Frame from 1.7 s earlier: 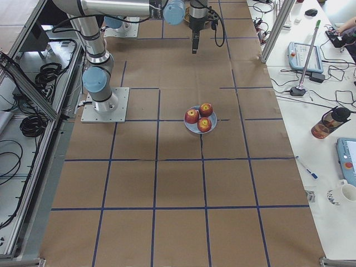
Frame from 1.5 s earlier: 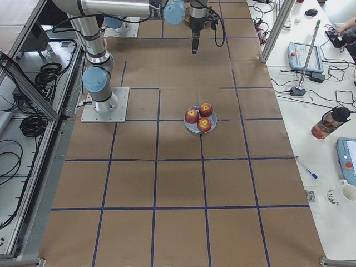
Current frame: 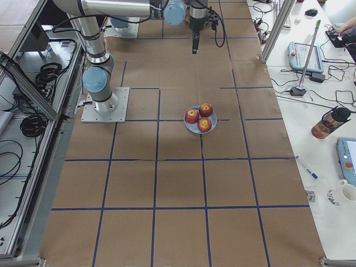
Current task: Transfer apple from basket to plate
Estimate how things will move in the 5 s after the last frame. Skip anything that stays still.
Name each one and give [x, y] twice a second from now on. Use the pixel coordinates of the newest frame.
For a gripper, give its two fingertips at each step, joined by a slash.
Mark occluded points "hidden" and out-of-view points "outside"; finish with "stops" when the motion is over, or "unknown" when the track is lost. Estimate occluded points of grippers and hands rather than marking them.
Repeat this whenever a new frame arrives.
red-yellow apple: hidden hidden hidden hidden hidden hidden hidden [200, 30] [200, 39] [200, 54] [200, 55]
robot's left gripper: [194, 4]/[189, 10] [201, 8]/[195, 14] [204, 11]/[199, 17] [203, 14]/[198, 20] [201, 15]/[197, 21] [200, 16]/[197, 20] [202, 16]/[199, 20] [200, 25]/[198, 29] [198, 43]/[198, 48] [199, 55]/[198, 60] [198, 56]/[197, 61]

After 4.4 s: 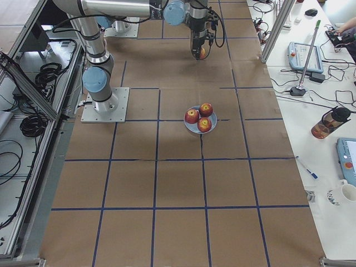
robot's left gripper: [199, 54]/[198, 59] [198, 56]/[197, 61] [198, 54]/[197, 62] [200, 46]/[199, 55] [195, 18]/[195, 26] outside/[189, 5] outside/[190, 3] outside/[187, 1] outside stops
robot's right gripper: [195, 42]/[194, 53] [195, 42]/[194, 53] [195, 42]/[194, 53] [195, 42]/[194, 53] [194, 42]/[194, 53] [196, 41]/[196, 52] [203, 35]/[203, 44] [205, 40]/[205, 49] [202, 49]/[203, 58] [199, 54]/[200, 63] [198, 55]/[199, 64]

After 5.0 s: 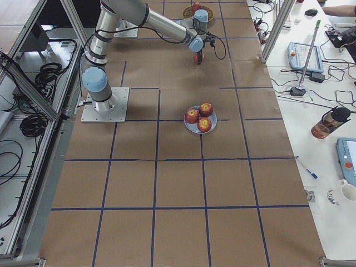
red-yellow apple: [199, 58] [199, 57] [202, 57] [207, 57] [209, 65] [207, 87] [205, 108] [204, 110] stops
robot's right gripper: [198, 55]/[199, 64] [199, 56]/[201, 62] [202, 55]/[203, 60] [209, 50]/[210, 56] [212, 67]/[214, 74] [207, 94]/[210, 102] [206, 107]/[210, 115] [204, 108]/[208, 116] [202, 108]/[206, 116] [201, 108]/[205, 116] [203, 102]/[209, 114]

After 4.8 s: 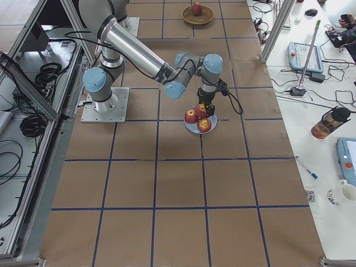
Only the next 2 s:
robot's right gripper: [201, 104]/[207, 117] [206, 89]/[213, 101] [200, 52]/[204, 64] [193, 42]/[196, 53] [193, 42]/[195, 53]

